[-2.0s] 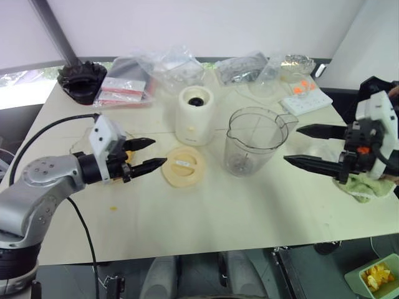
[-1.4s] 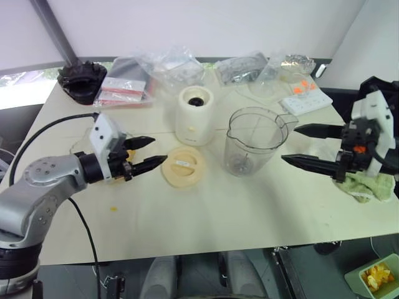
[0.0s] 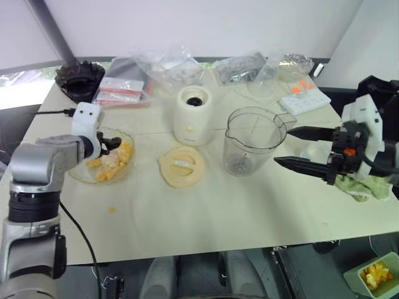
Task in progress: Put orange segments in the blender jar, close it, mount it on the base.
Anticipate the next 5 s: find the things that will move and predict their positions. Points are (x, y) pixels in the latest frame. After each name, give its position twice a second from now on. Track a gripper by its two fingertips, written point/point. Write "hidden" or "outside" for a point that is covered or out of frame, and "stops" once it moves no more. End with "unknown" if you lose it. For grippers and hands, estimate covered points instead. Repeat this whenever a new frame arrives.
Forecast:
left gripper: (117, 138)/(122, 141) (114, 146)/(120, 149) (120, 148)/(126, 152) (128, 149)/(133, 153) (130, 150)/(132, 157) (130, 150)/(131, 162) (127, 149)/(132, 161) (127, 149)/(133, 158) (129, 150)/(135, 153) (135, 150)/(141, 153) (133, 149)/(136, 164)
right gripper: (286, 132)/(273, 159) (283, 133)/(271, 160) (284, 133)/(270, 160) (285, 131)/(270, 157) (285, 129)/(270, 155) (284, 128)/(269, 154) (283, 126)/(268, 152) stops

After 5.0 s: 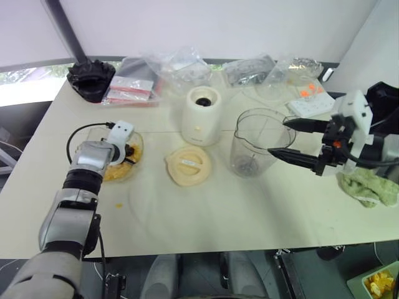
left gripper: (133, 149)/(136, 164) (125, 136)/(127, 152) (126, 142)/(128, 158) (122, 147)/(129, 150) (118, 155)/(130, 164) (116, 155)/(128, 164) (113, 156)/(126, 164) (114, 154)/(127, 162) (115, 156)/(128, 165) (117, 157)/(127, 165) (114, 159)/(121, 164)
right gripper: (282, 123)/(267, 149) (281, 124)/(266, 150) (279, 123)/(265, 150) (278, 124)/(263, 151) (277, 127)/(262, 153) stops

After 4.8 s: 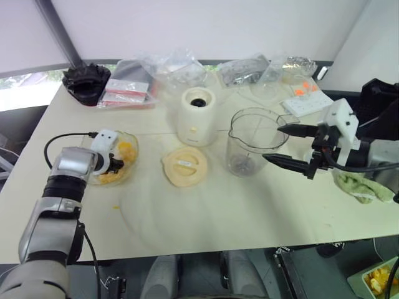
pale peeled orange segment: (113, 159) (108, 162) (116, 112) (205, 98) (294, 85) (271, 115) (248, 145) (240, 155) (241, 156) (240, 155) (238, 155)
left gripper: (117, 158)/(124, 164) (111, 160)/(117, 165) (118, 113)/(127, 117) (203, 96)/(214, 107) (287, 80)/(301, 98) (269, 108)/(278, 126) (253, 81)/(267, 101) (193, 97)/(208, 117) (185, 147)/(201, 167) (184, 153)/(201, 173) (185, 152)/(202, 173)
right gripper: (276, 128)/(262, 155) (276, 128)/(261, 154) (277, 127)/(262, 154) (303, 135)/(281, 159) (329, 142)/(299, 164) (328, 143)/(297, 165) (332, 147)/(301, 167) (352, 148)/(317, 160) (370, 149)/(341, 152) (375, 152)/(348, 155) (378, 155)/(353, 159)

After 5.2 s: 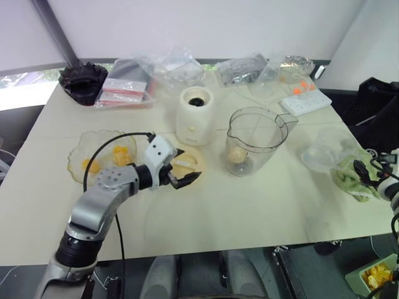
translucent plastic measuring cup: (330, 150) (330, 150) (330, 150) (331, 150) (333, 151) (330, 135) (330, 109) (330, 83) (320, 84) (311, 86) (309, 88)
left gripper: (185, 151)/(202, 173) (182, 148)/(200, 169) (179, 146)/(197, 166) (176, 146)/(195, 166) (175, 146)/(194, 166) (176, 147)/(194, 166) (178, 147)/(196, 167) (180, 147)/(197, 168) stops
right gripper: (379, 156)/(355, 160) (372, 151)/(350, 158) (365, 149)/(347, 156) (361, 150)/(347, 156) (356, 152)/(348, 155) (353, 136)/(346, 140) (355, 111)/(347, 117) (357, 86)/(348, 94) (348, 84)/(341, 94) (340, 84)/(334, 95) (338, 85)/(331, 98)

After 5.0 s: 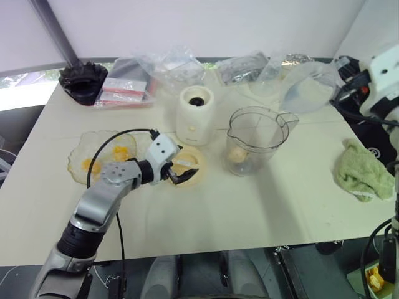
clear blender jar: (256, 141) (256, 141) (256, 141) (254, 140) (253, 140) (251, 140) (253, 140) (256, 140) (259, 141) (262, 142) (264, 142)
translucent plastic measuring cup: (309, 88) (319, 87) (333, 85) (341, 122) (336, 135) (331, 142) (332, 143) (335, 144) (337, 146) (341, 147) (343, 148)
left gripper: (183, 147)/(199, 169) (184, 147)/(200, 169) (184, 147)/(200, 169) (185, 148)/(201, 169) (185, 150)/(201, 171) (185, 152)/(201, 173) (181, 151)/(195, 174) (177, 151)/(187, 175) (173, 150)/(178, 176) (175, 149)/(175, 170) (182, 151)/(180, 170)
right gripper: (338, 85)/(331, 98) (349, 84)/(342, 93) (364, 82)/(358, 87) (367, 121)/(359, 124) (367, 133)/(354, 138) (373, 140)/(352, 147) (356, 144)/(335, 153) (332, 149)/(312, 160) (308, 153)/(289, 167) (298, 177)/(278, 197) (301, 185)/(278, 204)

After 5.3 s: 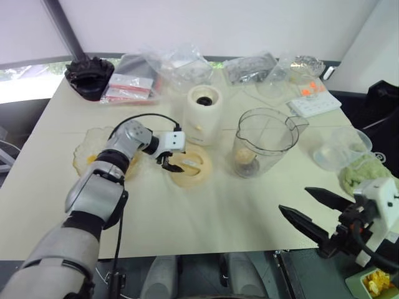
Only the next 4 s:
pale peeled orange segment: (244, 156) (244, 156) (244, 156) (243, 156) (242, 156) (240, 156) (237, 155) (238, 155) (225, 159)
cream blender lid: (190, 166) (191, 166) (188, 162) (184, 158) (180, 154) (180, 149) (178, 146) (174, 141) (189, 107)
clear blender jar: (265, 143) (265, 143) (265, 142) (263, 142) (262, 142) (259, 142) (256, 141) (256, 141) (238, 145)
translucent plastic measuring cup: (343, 148) (344, 149) (343, 149) (342, 148) (340, 148) (338, 146) (334, 144) stops
left gripper: (186, 153)/(185, 171) (190, 156)/(189, 169) (189, 154)/(189, 165) (187, 150)/(187, 160) (184, 147)/(186, 155) (182, 141)/(185, 150) (179, 139)/(182, 147) (175, 135)/(178, 143) (188, 98)/(193, 108)
right gripper: (304, 188)/(279, 206) (307, 185)/(280, 201) (311, 174)/(284, 188) (317, 160)/(289, 170) (323, 145)/(294, 153) (306, 138)/(282, 146) (294, 132)/(272, 139) (285, 128)/(268, 133) (263, 130)/(252, 134)

